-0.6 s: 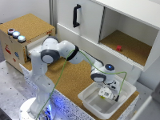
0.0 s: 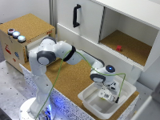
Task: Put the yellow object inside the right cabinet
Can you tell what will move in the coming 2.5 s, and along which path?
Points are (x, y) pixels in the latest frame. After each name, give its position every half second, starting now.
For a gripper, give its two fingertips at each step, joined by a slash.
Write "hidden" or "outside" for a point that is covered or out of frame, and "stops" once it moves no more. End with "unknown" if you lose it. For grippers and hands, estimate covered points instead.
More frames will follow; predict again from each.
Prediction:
yellow object: (103, 97) (105, 91) (106, 85) (109, 77) (115, 65) (121, 54)
gripper: (108, 94)/(103, 92) (105, 92)/(102, 91) (107, 85)/(104, 84) (111, 74)/(107, 73) (118, 62)/(115, 61) (122, 52)/(119, 50)

